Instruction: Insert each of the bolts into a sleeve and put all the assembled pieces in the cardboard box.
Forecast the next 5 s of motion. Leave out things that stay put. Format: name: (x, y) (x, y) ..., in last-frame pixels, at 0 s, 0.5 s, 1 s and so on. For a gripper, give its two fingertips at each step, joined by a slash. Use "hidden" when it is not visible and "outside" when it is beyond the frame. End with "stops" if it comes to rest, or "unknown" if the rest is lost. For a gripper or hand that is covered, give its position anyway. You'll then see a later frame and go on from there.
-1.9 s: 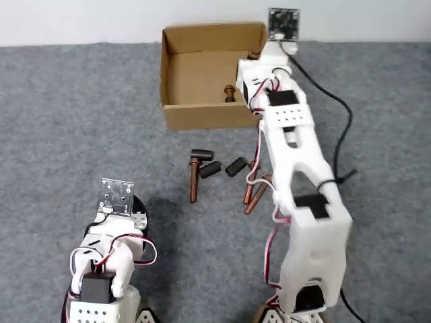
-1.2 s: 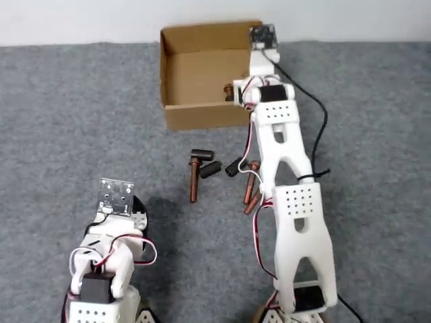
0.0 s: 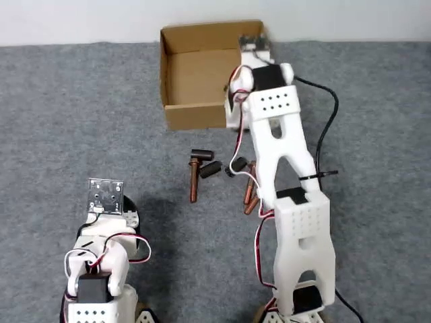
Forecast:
black sleeve: (236, 166) (236, 166) (236, 166) (236, 167) (240, 168) (243, 165) (272, 188) (300, 214) (311, 216) (323, 219) (325, 219)
left gripper: (121, 196)/(126, 196) (121, 196)/(126, 196) (121, 196)/(126, 196) (121, 196)/(126, 196) (121, 196)/(126, 196) (121, 196)/(126, 196) (123, 197)/(128, 197) (126, 194)/(137, 195) (124, 184)/(150, 186) (122, 174)/(163, 178) (157, 169)/(195, 175)
right gripper: (233, 126)/(255, 124) (222, 161)/(243, 156) (222, 165)/(244, 159) (226, 169)/(246, 166) (233, 167)/(247, 168) (237, 160)/(251, 161) (266, 184)/(279, 187) (295, 207)/(308, 213) (304, 210)/(319, 217) (314, 212)/(330, 220) (316, 213)/(333, 221)

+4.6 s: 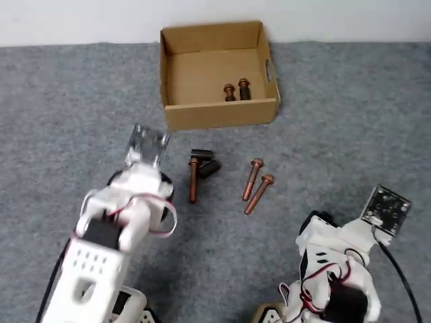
black sleeve: (325, 219) (325, 219) (325, 219) (325, 219) (325, 219) (325, 219) (320, 219) (289, 219) (248, 227) (226, 226) (222, 222)
copper bolt: (253, 179) (253, 179) (253, 179) (251, 178) (246, 172) (252, 155) (261, 127) hidden (190, 176) (183, 187) (188, 184)
left gripper: (121, 172)/(166, 176) (167, 169)/(203, 174) (212, 166)/(240, 172) (245, 163)/(265, 170) (244, 160)/(256, 165) (250, 143)/(261, 147) (249, 118)/(260, 122) (207, 144)/(219, 148) (183, 165)/(197, 168) (171, 175)/(186, 178) (174, 173)/(190, 174)
right gripper: (316, 213)/(333, 221) (316, 213)/(333, 221) (316, 213)/(333, 221) (316, 213)/(333, 221) (316, 213)/(333, 221) (316, 213)/(333, 221) (310, 212)/(327, 220) (279, 215)/(297, 217) (236, 225)/(254, 221) (214, 226)/(232, 215) (211, 223)/(227, 210)

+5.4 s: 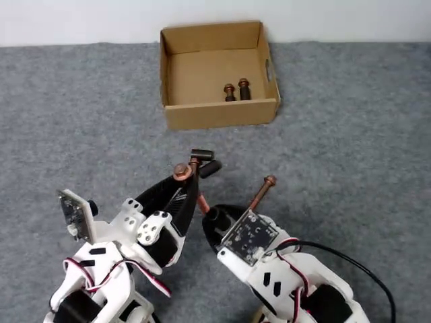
black sleeve: (218, 219) (219, 218) (220, 217) (218, 218) (217, 219) (222, 218) (237, 209) (281, 188) hidden hidden hidden
copper bolt: (192, 187) (196, 187) (204, 190) (211, 210) (214, 216) (221, 216) (237, 207) (281, 174) (276, 112) (254, 68) (230, 77)
left gripper: (179, 174)/(195, 175) (183, 173)/(199, 175) (191, 177)/(207, 180) (199, 198)/(215, 204) (199, 204)/(222, 215) (191, 209)/(217, 224) (173, 208)/(195, 220) (126, 189)/(132, 190) (123, 201)/(128, 202) (121, 199)/(125, 200) (116, 199)/(121, 199)
right gripper: (205, 219)/(221, 206) (207, 218)/(222, 205) (208, 218)/(223, 204) (207, 219)/(222, 205) (207, 219)/(223, 206) (212, 217)/(229, 204) (227, 206)/(245, 194) (270, 170)/(291, 168) (264, 110)/(284, 108) (247, 72)/(261, 70) (220, 87)/(233, 83)

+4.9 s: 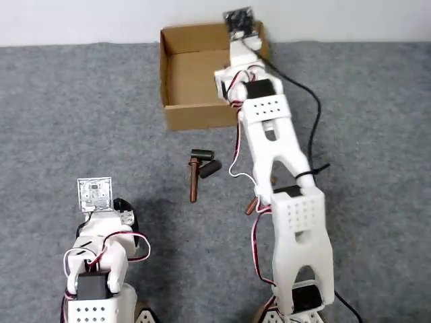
copper bolt: (230, 77) hidden hidden hidden hidden (201, 100) stops
copper bolt: (194, 180) (194, 180) (194, 180) (194, 180) (194, 180) (193, 180) (191, 180) (191, 180) (191, 181) (189, 182) (186, 184)
left gripper: (116, 199)/(121, 199) (116, 199)/(121, 199) (111, 200)/(115, 200) (106, 201)/(110, 201) stops
right gripper: (224, 84)/(237, 81) (205, 99)/(219, 94) (199, 117)/(216, 109) (194, 135)/(214, 125) (195, 157)/(213, 147) (196, 162)/(214, 152) (195, 163)/(213, 153) (195, 162)/(213, 151) (194, 161)/(211, 150) (192, 163)/(204, 151) (190, 158)/(201, 150)

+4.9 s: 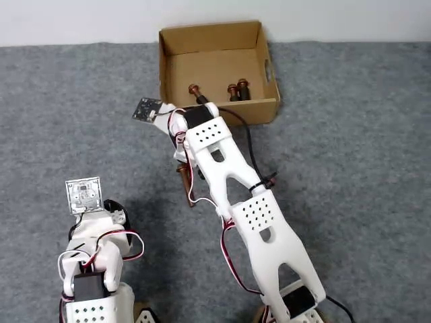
black sleeve: hidden hidden (277, 156) hidden (312, 223) (317, 223) (320, 222) (321, 221) (321, 221) (318, 219) (302, 216)
copper bolt: (187, 184) (185, 185) (184, 185) (184, 185) (184, 185) (184, 185) (184, 185) (184, 185) (180, 184) (175, 181) (171, 173)
left gripper: (106, 201)/(110, 201) (105, 199)/(110, 199) (107, 201)/(112, 201) (112, 200)/(117, 200) (110, 198)/(128, 198) (133, 182)/(160, 183) (157, 173)/(187, 172) (166, 177)/(195, 174) (169, 176)/(188, 175) (169, 169)/(180, 168) (163, 157)/(175, 157)
right gripper: (189, 162)/(199, 153) (198, 142)/(210, 136) (244, 144)/(258, 142) (290, 183)/(306, 185) (301, 212)/(318, 215) (306, 217)/(323, 221) (309, 215)/(327, 221) (310, 214)/(328, 220) (310, 214)/(328, 220) (307, 212)/(325, 218) (292, 211)/(310, 214)

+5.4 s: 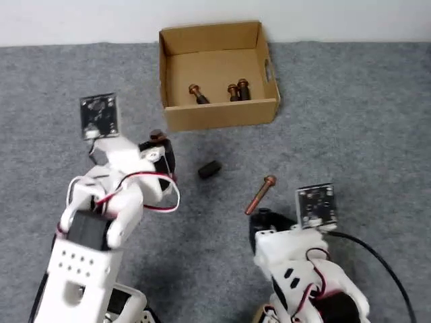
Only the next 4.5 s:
black sleeve: (265, 218) (237, 219) (228, 215) (227, 211) (225, 214) (221, 217) (216, 217) (223, 217) (272, 204) (301, 216)
copper bolt: (166, 155) (180, 169) (193, 180) (203, 185) (207, 187) (207, 192) (211, 211) (224, 214) (273, 201) (301, 215)
left gripper: (154, 141)/(168, 141) (164, 158)/(181, 158) (177, 167)/(195, 170) (188, 170)/(206, 174) (193, 170)/(210, 176) (195, 177)/(212, 183) (199, 201)/(219, 210) (192, 201)/(219, 215) (154, 169)/(159, 171) (147, 157)/(152, 158)
right gripper: (254, 216)/(272, 213) (226, 220)/(244, 209) (216, 215)/(232, 203) (214, 211)/(230, 198) (211, 214)/(227, 200) (206, 219)/(223, 203) (205, 221)/(221, 201) (215, 217)/(230, 200) (262, 200)/(282, 194) (289, 211)/(310, 214)

